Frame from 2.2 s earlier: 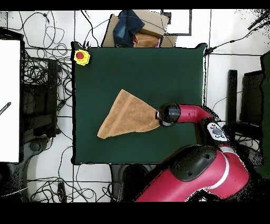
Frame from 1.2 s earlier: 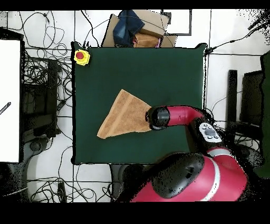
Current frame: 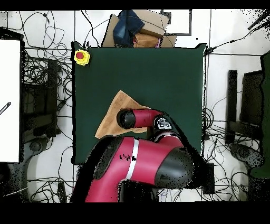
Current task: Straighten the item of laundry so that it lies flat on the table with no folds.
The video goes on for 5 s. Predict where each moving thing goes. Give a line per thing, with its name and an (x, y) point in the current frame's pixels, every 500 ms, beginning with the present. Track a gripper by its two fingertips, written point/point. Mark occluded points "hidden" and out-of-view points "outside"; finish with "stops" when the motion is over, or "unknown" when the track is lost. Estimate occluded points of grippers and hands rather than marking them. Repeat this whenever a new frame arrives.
gripper: (127, 112)/(133, 113) (127, 112)/(133, 112) (127, 111)/(133, 112) (127, 111)/(133, 112) (125, 110)/(132, 111) (112, 105)/(119, 105) (113, 100)/(120, 101) (119, 100)/(125, 101) stops

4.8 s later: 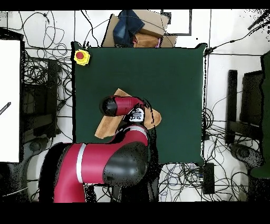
gripper: (119, 99)/(125, 100) (118, 100)/(125, 101) (117, 99)/(124, 100) (117, 97)/(124, 98) (116, 86)/(123, 88) (111, 88)/(117, 89) (112, 89)/(119, 90) (119, 87)/(125, 88) (123, 91)/(129, 92) (123, 91)/(129, 93) (119, 94)/(126, 95)

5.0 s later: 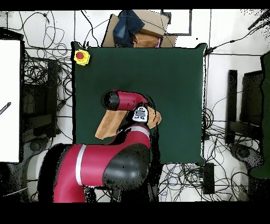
gripper: (119, 94)/(126, 95) (117, 94)/(124, 96) (116, 98)/(122, 99) (116, 97)/(122, 98) (116, 96)/(122, 98) (118, 95)/(119, 95) (119, 95)/(119, 95) (118, 95)/(119, 95) (119, 95)/(119, 95) stops

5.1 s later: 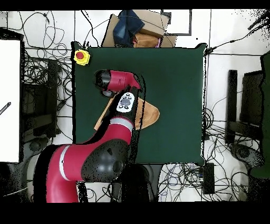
tan towel: (124, 111) (124, 100) (124, 94) stops
gripper: (119, 93)/(119, 93) (118, 81)/(118, 81) (116, 71)/(116, 71) (118, 69)/(118, 69) (120, 70)/(120, 70) (119, 72)/(122, 72) (117, 72)/(124, 73) (120, 80)/(127, 83) (126, 81)/(133, 84) (128, 88)/(135, 90) (130, 94)/(136, 96)

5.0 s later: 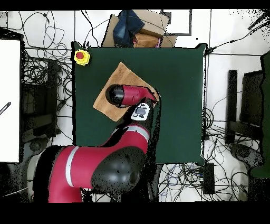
tan towel: (126, 95) (126, 98) (127, 106) (127, 110) (127, 110) (127, 110) (127, 110) (128, 109) (128, 108) (129, 104) (131, 99)
gripper: (129, 93)/(136, 95) (130, 98)/(137, 100) (131, 108)/(137, 110) (133, 119)/(139, 121) (137, 94)/(144, 96) (129, 87)/(136, 88) (126, 92)/(133, 93) (126, 90)/(131, 91) (128, 90)/(128, 90) (129, 85)/(129, 85) (133, 79)/(133, 79)

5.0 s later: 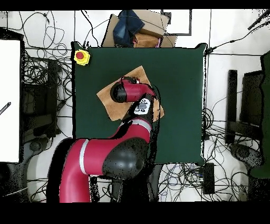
tan towel: (131, 98) (132, 97) (133, 95) (135, 88) (136, 87) (135, 90) stops
gripper: (135, 77)/(135, 77) (136, 76)/(136, 76) (137, 73)/(137, 73) (142, 65)/(142, 65) (145, 67)/(145, 67) (142, 72)/(148, 74) (141, 73)/(148, 75) (136, 82)/(142, 85) (132, 85)/(139, 87) (132, 91)/(139, 93) (132, 98)/(139, 100)

